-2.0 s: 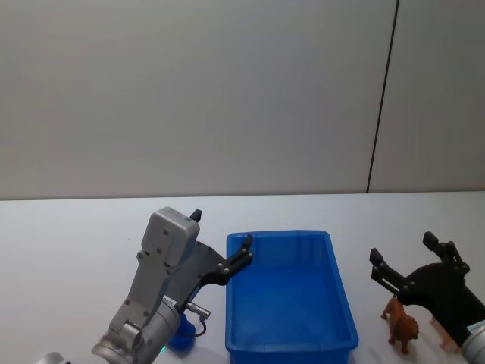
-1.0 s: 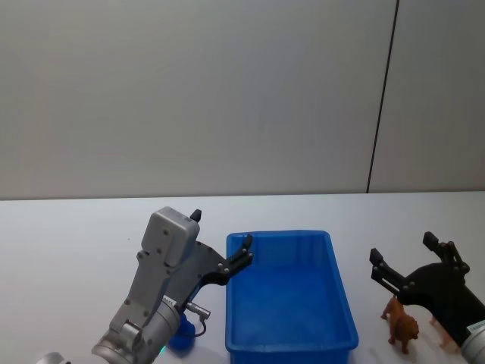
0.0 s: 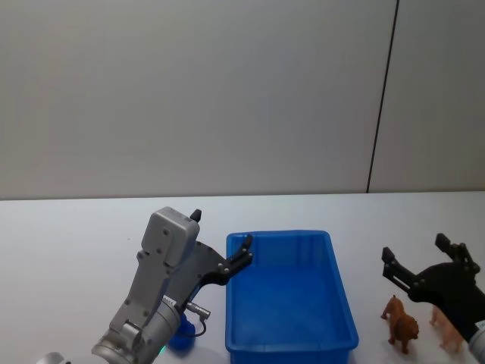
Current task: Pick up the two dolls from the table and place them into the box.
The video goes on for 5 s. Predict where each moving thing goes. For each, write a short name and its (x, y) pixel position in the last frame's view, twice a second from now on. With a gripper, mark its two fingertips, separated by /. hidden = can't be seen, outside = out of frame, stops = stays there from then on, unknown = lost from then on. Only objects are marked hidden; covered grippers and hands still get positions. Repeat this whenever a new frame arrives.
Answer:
pink toy pig: (448, 320) (448, 320) (448, 320) (448, 320) (448, 320) (448, 318) (440, 292) (407, 258) (356, 251) (310, 302) (283, 332)
robot's right gripper: (387, 253)/(437, 239) (412, 265)/(463, 255) (436, 291)/outside (444, 313)/outside (438, 329)/(478, 322) (444, 332)/(462, 328) (438, 307)/(456, 303) (403, 269)/(421, 263) (346, 260)/(362, 252) (302, 271)/(330, 255) (314, 273)/(356, 254)

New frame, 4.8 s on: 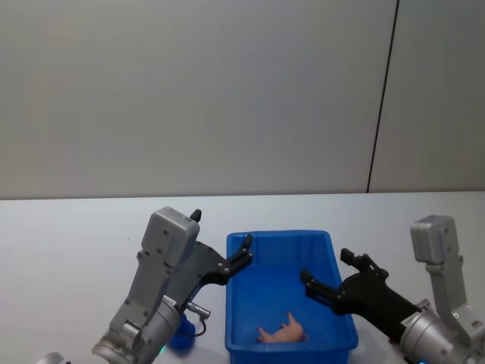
brown toy lion: (401, 322) (401, 322) (401, 322) (401, 322) (401, 322) (400, 312) (392, 278) (347, 245) (302, 279) (285, 292) (285, 292)
robot's right gripper: (303, 274)/(341, 254) (338, 271)/(382, 254) (373, 283)/(419, 267) (385, 309)/(430, 293) (392, 329)/(422, 318) (395, 324)/(414, 316) (384, 287)/(404, 278) (341, 258)/(360, 247) (314, 258)/(350, 237) (336, 250)/(381, 231) (372, 247)/(421, 232)

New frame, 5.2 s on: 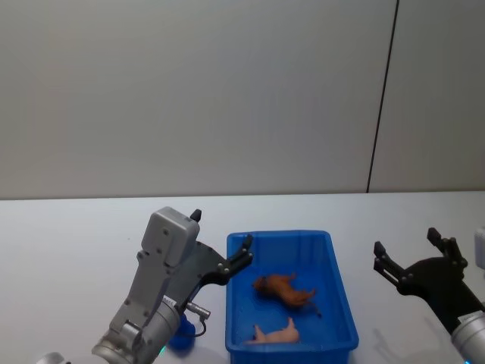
round blue toy: (180, 331) (180, 331) (180, 331) (180, 331) (180, 331) (180, 331) (180, 331) (180, 331) (180, 331) (183, 301) (208, 265)
robot's left gripper: (197, 213)/(245, 238) (197, 213)/(245, 238) (194, 214)/(243, 238) (179, 227)/(227, 248) (164, 250)/(211, 268) (156, 271)/(200, 288) (155, 284)/(197, 301) (167, 300)/(196, 313) (175, 312)/(187, 317) (178, 284)/(187, 288) (205, 244)/(212, 247)
robot's right gripper: (378, 247)/(428, 233) (385, 246)/(436, 234) stops

